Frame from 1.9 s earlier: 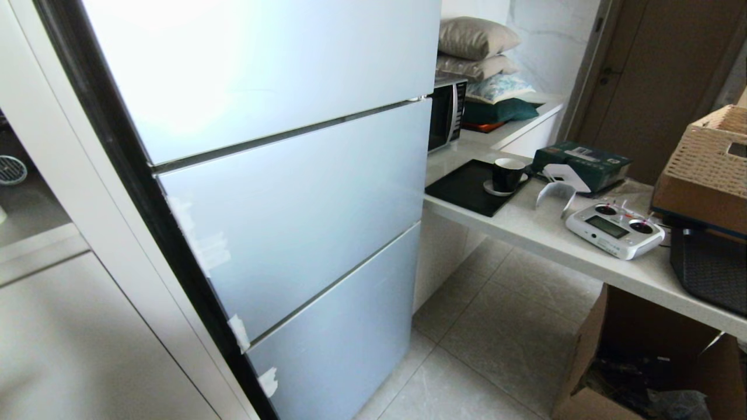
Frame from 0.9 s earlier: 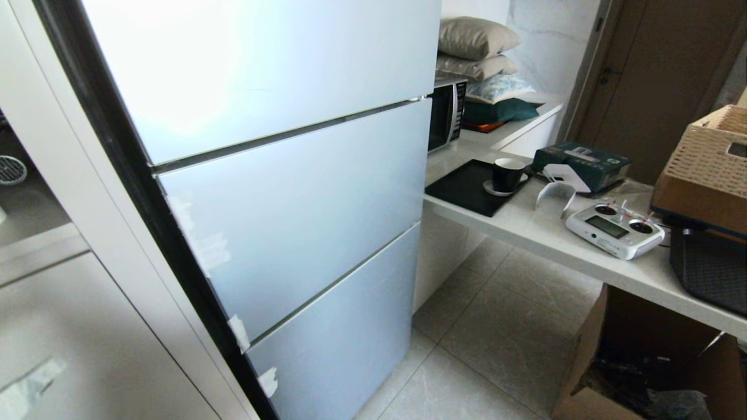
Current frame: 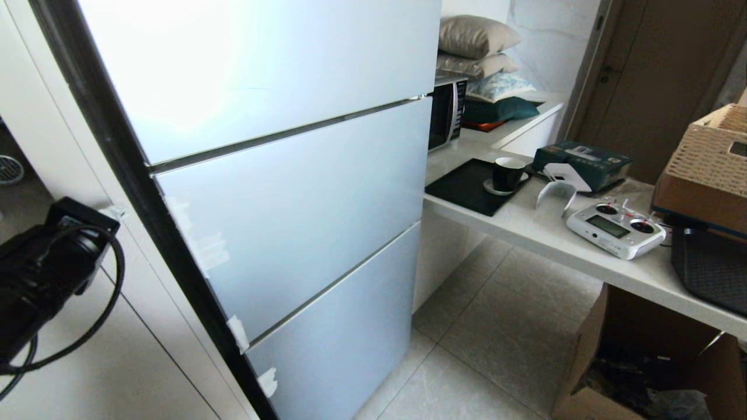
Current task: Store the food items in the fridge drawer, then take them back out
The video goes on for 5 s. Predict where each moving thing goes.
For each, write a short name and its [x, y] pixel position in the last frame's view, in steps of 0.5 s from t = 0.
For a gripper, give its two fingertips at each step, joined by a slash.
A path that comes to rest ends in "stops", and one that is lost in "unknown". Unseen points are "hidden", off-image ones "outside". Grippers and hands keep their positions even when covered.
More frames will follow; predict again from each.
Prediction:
silver fridge door: [310, 204] [310, 204] [311, 204] [314, 205] [319, 210] [327, 218] [372, 230] [472, 236] [544, 219] [553, 203] [554, 201]
left gripper: [118, 208]/[123, 213] [141, 199]/[145, 205] [159, 199]/[163, 205] [173, 204]/[177, 210] [191, 219]/[195, 226] [226, 253]/[230, 260] [249, 288]/[254, 296] [192, 274]/[198, 284] [45, 300]/[51, 310] outside outside

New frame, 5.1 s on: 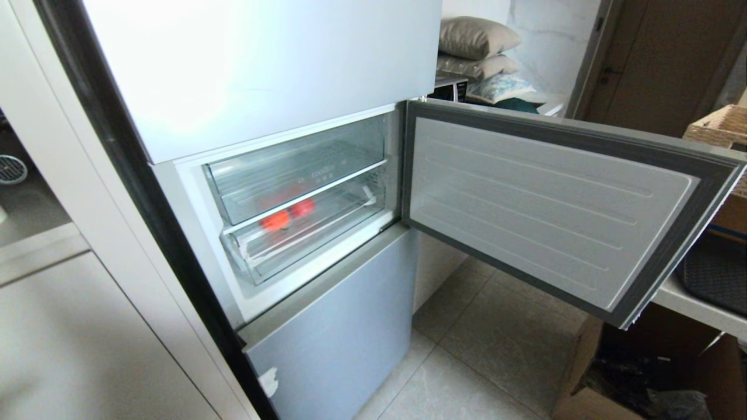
silver fridge door: [554, 202] [594, 218] hidden hidden hidden hidden hidden hidden hidden hidden hidden
clear plastic drawer: [307, 220] [351, 213] [451, 225] [552, 239] [640, 251] stops
orange bell pepper: [275, 219] [319, 213] [408, 220] [497, 228] [575, 235] stops
red apple: [300, 207] [343, 202] [436, 212] [530, 223] [611, 234] stops
right gripper: outside outside outside outside outside outside [686, 349]/[725, 337] [572, 283]/[615, 278] [551, 268]/[597, 266] [541, 253]/[588, 254] [537, 254]/[583, 254]

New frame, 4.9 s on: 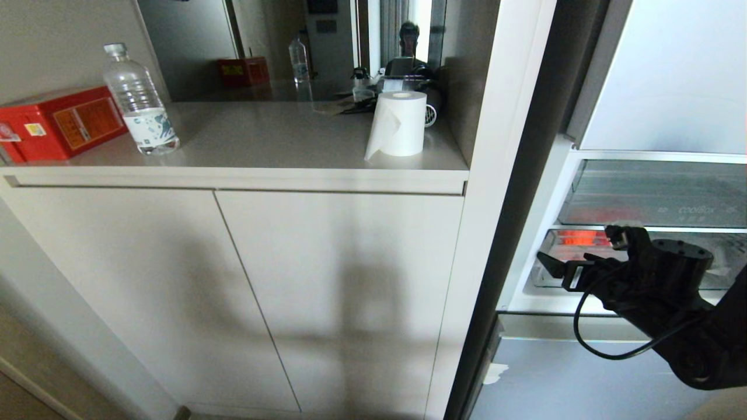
clear plastic drawer: [642, 252] [642, 252] [643, 254] [649, 260] [662, 279] [662, 280] [659, 275] [659, 275] [660, 276] [663, 281] [673, 296]
orange bell pepper: [577, 237] [577, 237] [579, 238] [587, 245] [608, 268] [607, 268] [602, 262] [602, 262] [602, 263] [607, 268] [624, 288]
red apple: [613, 236] [613, 236] [616, 237] [626, 241] [650, 263] [652, 263] [646, 258] [645, 258] [646, 258] [651, 263] [670, 282]
right gripper: [537, 254]/[585, 254] [538, 253]/[568, 252] [546, 256]/[552, 254] [555, 270]/[561, 267] [574, 299]/[590, 299] [597, 291]/[632, 292] [620, 252]/[638, 250] [612, 240]/[617, 237] [596, 249]/[601, 245] [610, 269]/[615, 265] [641, 294]/[645, 289]

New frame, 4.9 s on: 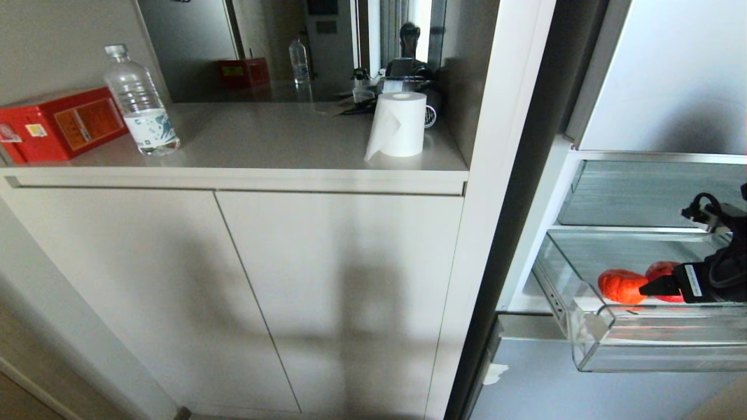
clear plastic drawer: [672, 295] [677, 302] [679, 307] [680, 308] [687, 321] stops
orange bell pepper: [623, 287] [632, 296] [637, 302] [638, 303] [651, 320] stops
red apple: [669, 281] [678, 290] [684, 295] [685, 296] [702, 313] [702, 313] [702, 313] [702, 313] [702, 313] [709, 312] [722, 295]
right gripper: [640, 292]/[643, 287] [651, 308]/[655, 303] [658, 315]/[661, 310] [667, 322]/[671, 317] [682, 335]/[685, 330] [672, 313]/[677, 307] [666, 293]/[684, 280] [663, 298]/[697, 284] [666, 306]/[704, 290] [676, 307]/[707, 290] [687, 291]/[719, 274]

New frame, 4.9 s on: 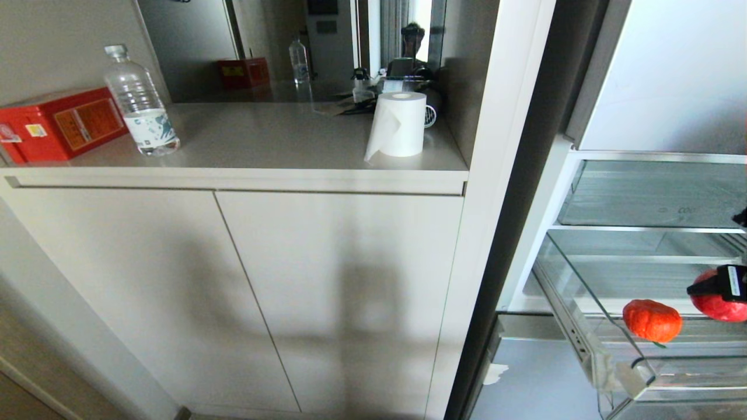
silver fridge door: hidden hidden hidden [724, 243] [661, 231] [633, 222] stops
clear plastic drawer: [687, 321] [687, 321] [675, 317] [571, 282] [460, 261] [425, 258] stops
orange bell pepper: [651, 320] [651, 320] [638, 315] [535, 281] [435, 261] [404, 260] stops

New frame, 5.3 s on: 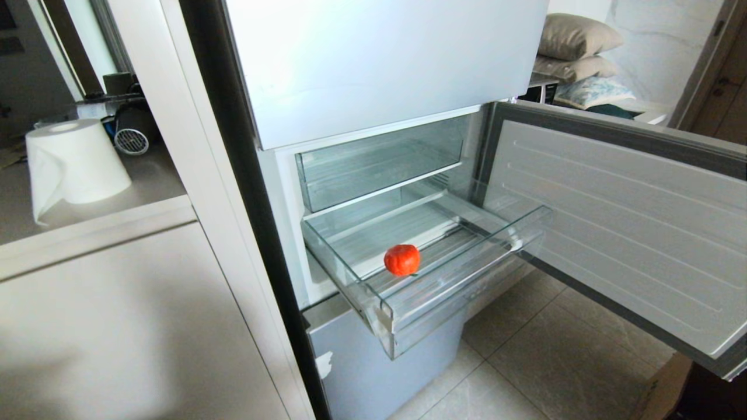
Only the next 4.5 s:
silver fridge door: [631, 222] [631, 222] [631, 222] [631, 222] [631, 222] [631, 222] [651, 228] [708, 239] [741, 252] [744, 262]
clear plastic drawer: [423, 258] [423, 258] [423, 258] [423, 258] [423, 258] [422, 258] [450, 262] [548, 278] [637, 302] [658, 312]
orange bell pepper: [402, 260] [402, 260] [402, 260] [402, 260] [402, 260] [401, 260] [426, 263] [513, 278] [596, 302] [619, 311]

